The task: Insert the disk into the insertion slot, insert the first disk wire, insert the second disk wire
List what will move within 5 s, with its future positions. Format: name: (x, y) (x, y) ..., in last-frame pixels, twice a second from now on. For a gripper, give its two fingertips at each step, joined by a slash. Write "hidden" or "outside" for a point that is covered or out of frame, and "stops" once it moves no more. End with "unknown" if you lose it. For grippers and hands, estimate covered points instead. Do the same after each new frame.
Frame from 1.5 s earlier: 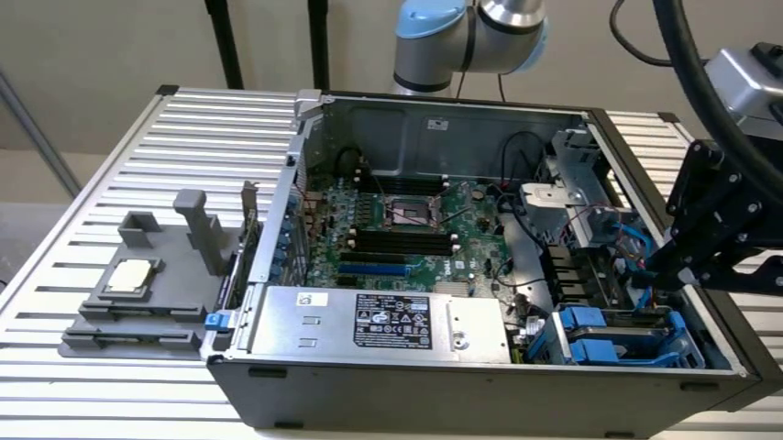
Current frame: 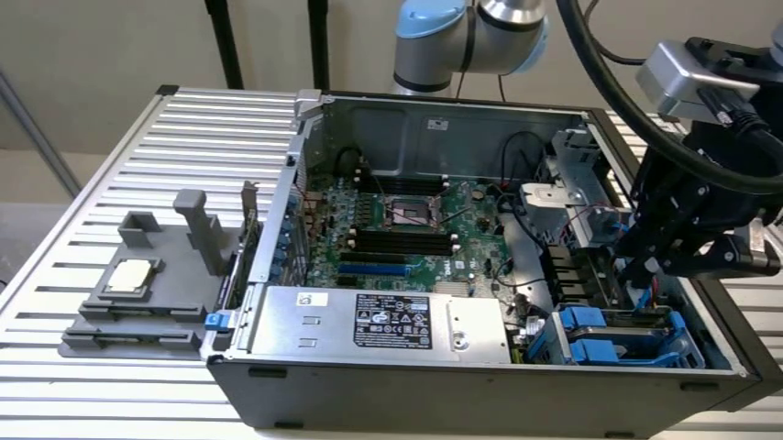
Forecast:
gripper: (626, 254)/(635, 277) (626, 258)/(635, 280) (628, 261)/(638, 283) (628, 264)/(638, 285) (630, 270)/(635, 281) (631, 275)/(634, 281) (631, 280)/(634, 286) (631, 292)/(634, 299) (627, 301)/(630, 307) (623, 302)/(626, 309) (621, 303)/(624, 309)

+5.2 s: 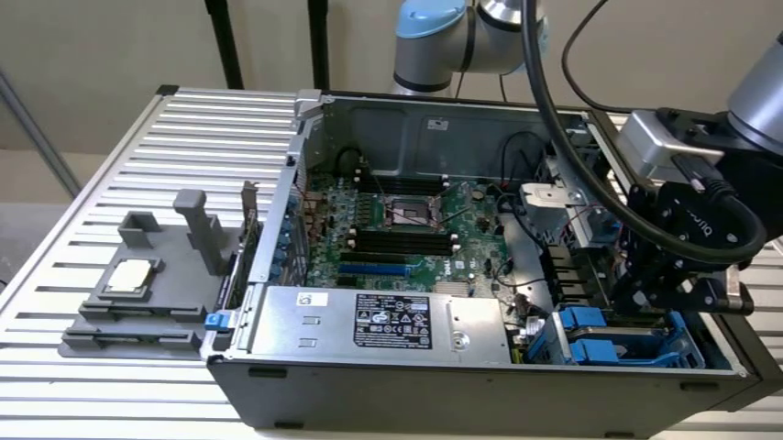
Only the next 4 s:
gripper: (621, 303)/(624, 309) (622, 302)/(625, 309) (623, 304)/(626, 311) (622, 305)/(625, 311) (621, 306)/(624, 313) (621, 308)/(624, 315) (624, 299)/(631, 314) (619, 295)/(626, 310) (607, 295)/(613, 310)

